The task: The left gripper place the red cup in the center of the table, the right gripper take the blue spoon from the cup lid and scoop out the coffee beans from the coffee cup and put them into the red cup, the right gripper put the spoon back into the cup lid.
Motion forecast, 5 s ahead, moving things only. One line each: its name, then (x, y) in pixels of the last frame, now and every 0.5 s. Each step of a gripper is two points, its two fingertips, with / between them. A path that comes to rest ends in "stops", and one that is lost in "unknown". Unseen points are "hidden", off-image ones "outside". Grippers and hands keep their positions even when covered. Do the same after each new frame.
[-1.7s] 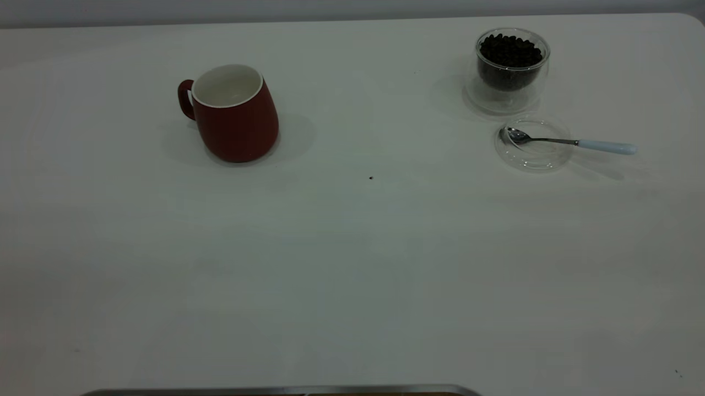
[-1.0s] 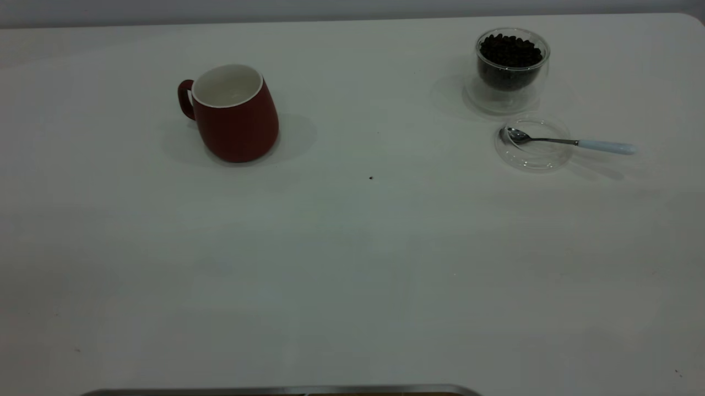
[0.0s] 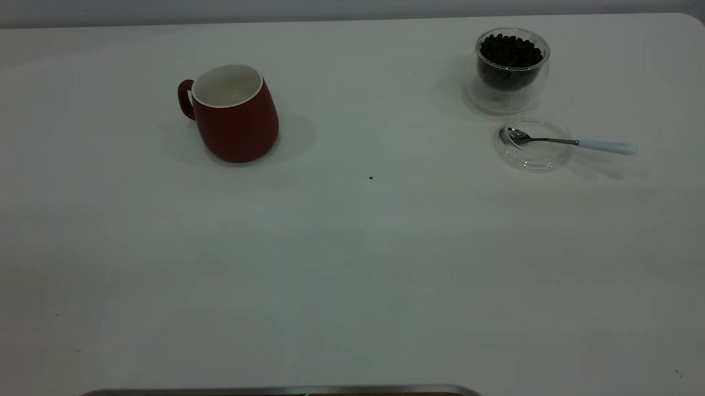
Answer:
robot's left gripper: outside outside outside outside outside (16, 37)/(67, 65) outside/(58, 39) (110, 67)/(125, 110) (157, 18)/(174, 60) (162, 55)/(178, 94) (89, 79)/(110, 115)

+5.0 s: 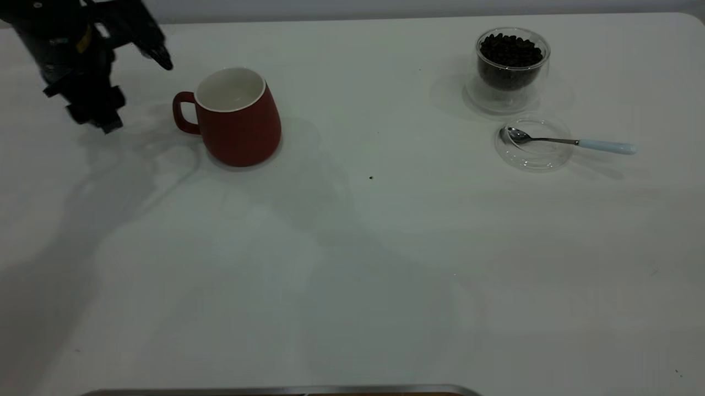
red cup: (233, 117) (233, 117) (233, 117) (233, 117) (233, 117) (233, 117) (235, 116) (239, 115) (266, 113) (299, 116) (316, 121)
robot's left gripper: (80, 81)/(104, 117) (96, 101)/(118, 120) (121, 162)/(125, 168) (165, 113)/(173, 137) (132, 93)/(148, 121) (137, 73)/(153, 99) (160, 97)/(169, 127) (191, 102)/(199, 134) (231, 118)/(232, 151) (265, 120)/(265, 155) (283, 124)/(282, 160)

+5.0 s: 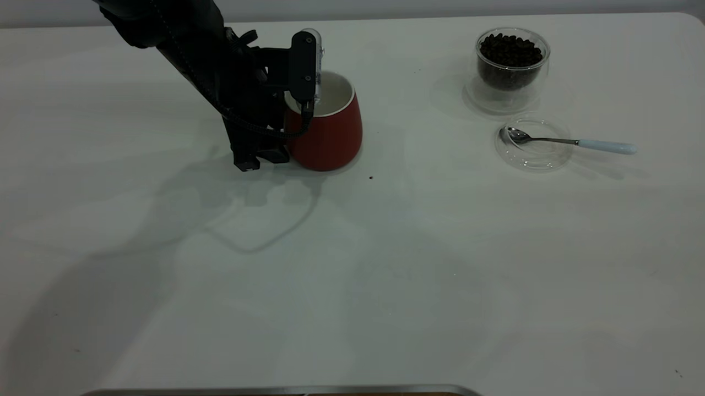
robot's left gripper: (283, 124)/(282, 160) (272, 126)/(275, 160) (240, 124)/(247, 155) (136, 62)/(159, 80) outside outside outside outside outside outside outside

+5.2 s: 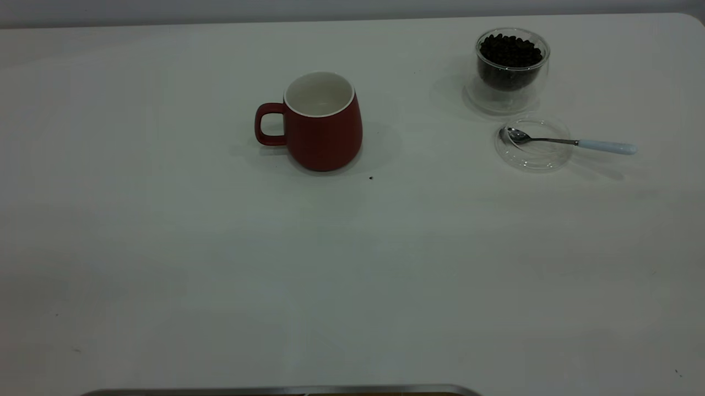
robot's right gripper: outside outside outside outside outside (679, 47)/outside (654, 97)/(677, 136) (641, 132)/(663, 169) (625, 127)/(638, 159) (617, 136)/(630, 169) (593, 134)/(605, 166)

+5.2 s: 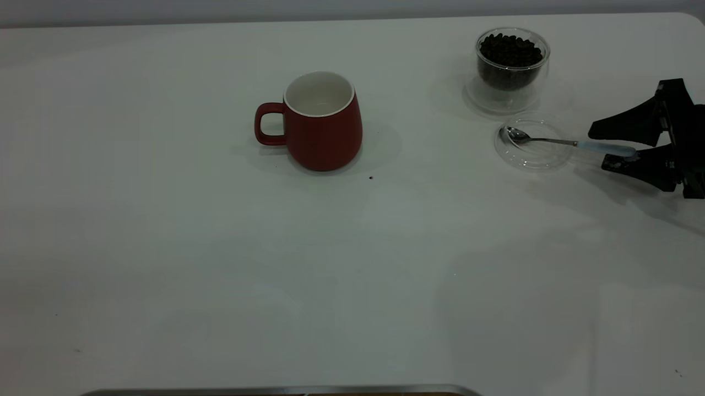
blue-handled spoon: (568, 143) (568, 143) (568, 143) (568, 143) (568, 143) (568, 143) (566, 143) (569, 135) (576, 121) (579, 113) hidden
robot's right gripper: (593, 134)/(605, 165) (590, 145)/(601, 175) (590, 145)/(601, 174) (590, 130)/(600, 159) (589, 131)/(599, 160) (589, 133)/(598, 159) (589, 144)/(596, 161) (590, 150)/(592, 156) (594, 148)/(596, 153) (635, 81)/(638, 87) outside

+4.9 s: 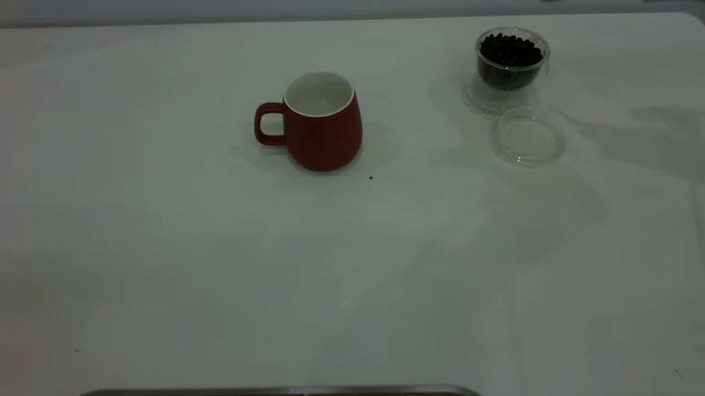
blue-handled spoon: hidden (578, 31) (575, 47) (568, 57) (567, 57) (571, 54) (571, 52) (568, 56) (573, 56) (578, 52) (582, 49)
robot's right gripper: outside (609, 17)/(614, 22) (601, 38)/(605, 43) (592, 49)/(596, 54) (590, 49)/(594, 55) (598, 44)/(602, 50) (589, 52)/(593, 58) (597, 52)/(599, 59) (598, 52)/(600, 58) (605, 48)/(607, 55) (607, 46)/(609, 53)

